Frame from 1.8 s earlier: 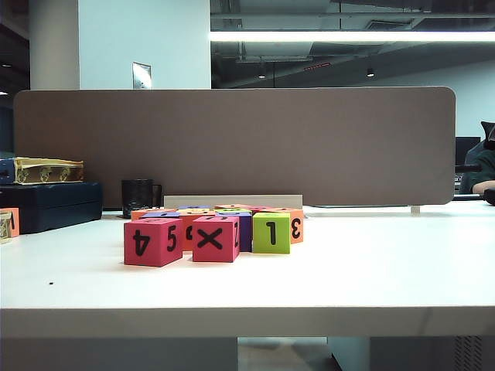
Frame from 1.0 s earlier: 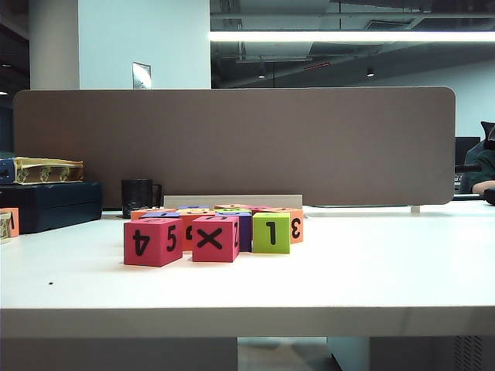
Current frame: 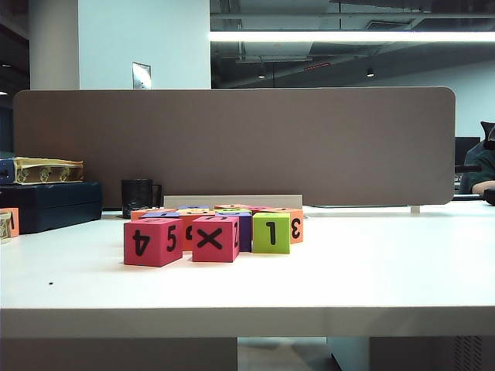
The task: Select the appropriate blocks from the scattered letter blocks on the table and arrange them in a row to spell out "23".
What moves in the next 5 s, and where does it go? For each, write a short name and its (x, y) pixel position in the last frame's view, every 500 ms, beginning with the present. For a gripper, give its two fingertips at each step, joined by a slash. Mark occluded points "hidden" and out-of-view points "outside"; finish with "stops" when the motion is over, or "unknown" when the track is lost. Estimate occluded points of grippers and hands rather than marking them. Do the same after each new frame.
robot's left gripper: outside outside outside outside outside outside outside outside outside outside (92, 64)/(92, 64)

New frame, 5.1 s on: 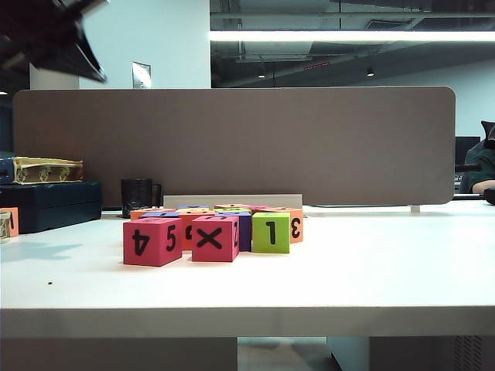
robot's left gripper: (106, 81)/(106, 81) (123, 140)/(123, 140) (140, 159)/(151, 157) (143, 165)/(182, 167) (138, 203)/(178, 206) (132, 207)/(171, 211) (134, 197)/(173, 200) (130, 205)/(160, 207) (134, 209)/(166, 210) (137, 212)/(169, 213) (139, 198)/(172, 199)

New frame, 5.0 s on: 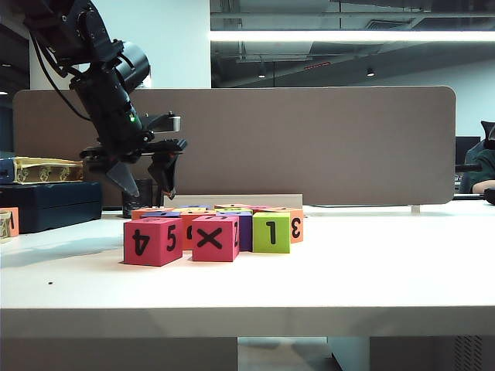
orange letter block with W and I: (152, 226) (151, 226) (149, 226) (145, 226) (144, 207) (186, 175) (251, 143) (260, 211) (260, 248) (250, 242) (253, 241)
robot's left gripper: (139, 197)/(172, 198) (138, 210)/(173, 211) (130, 208)/(165, 212) (124, 217)/(159, 221) (130, 219)/(156, 222) (158, 131)/(181, 125) (222, 137)/(234, 131) (262, 210)/(265, 215) (258, 242)/(259, 251) (229, 242)/(231, 257) (227, 241)/(230, 258)

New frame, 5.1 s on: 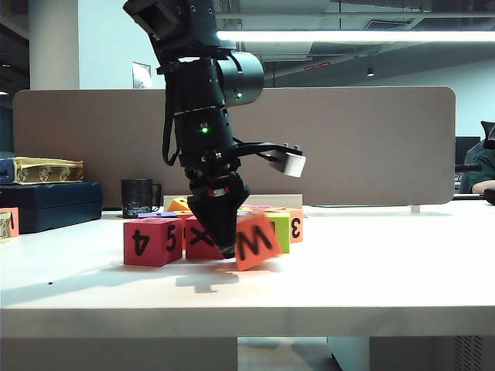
orange letter block with W and I: (254, 240) (269, 245) (272, 245) (272, 245) (281, 243) (279, 243) (279, 243) (279, 244) (275, 245) (271, 246) (256, 243)
robot's left gripper: (228, 239)/(231, 257) (233, 224)/(243, 240) (247, 220)/(285, 221) (243, 227)/(291, 218) (255, 226)/(305, 212) (247, 221)/(296, 212) (246, 232)/(311, 221) (249, 238)/(311, 229) (257, 239)/(300, 239) (251, 220)/(280, 230) (222, 215)/(245, 228)

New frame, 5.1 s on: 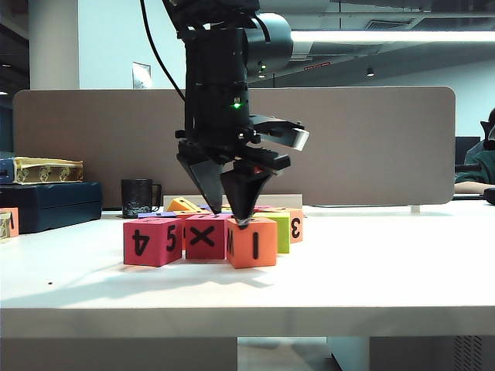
orange letter block with W and I: (251, 243) (243, 242) (241, 242) (241, 242) (244, 241) (241, 242) (262, 250) (263, 256) stops
robot's left gripper: (220, 214)/(243, 228) (202, 206)/(223, 224) (223, 208)/(260, 212) (219, 215)/(274, 217) (225, 236)/(269, 239) (221, 236)/(261, 236) (238, 244)/(285, 241) (238, 245)/(308, 237) (233, 125)/(276, 133) (221, 171)/(245, 176) (225, 196)/(248, 207)

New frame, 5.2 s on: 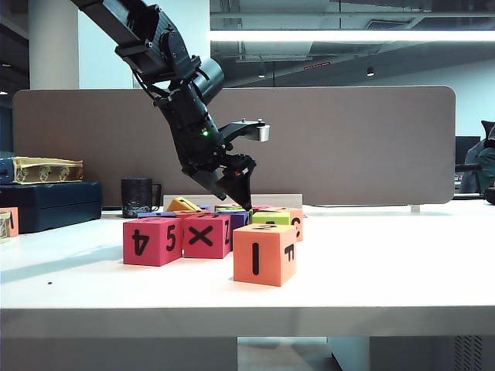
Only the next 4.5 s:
orange letter block with W and I: (265, 255) (265, 255) (265, 255) (265, 255) (265, 255) (265, 255) (265, 255) (261, 255) (258, 254) (252, 252)
green letter block with O and W: (234, 226) hidden hidden (234, 224) (237, 167) (311, 144) (328, 161) (321, 200) (315, 239) (308, 241)
robot's left gripper: (226, 199)/(249, 209) (230, 206)/(254, 217) (232, 212)/(251, 219) (228, 207)/(245, 212) (228, 156)/(247, 156) (276, 122)/(305, 111) (304, 147)/(345, 138) (313, 205)/(357, 200) (299, 226)/(343, 226) (287, 219)/(329, 221)

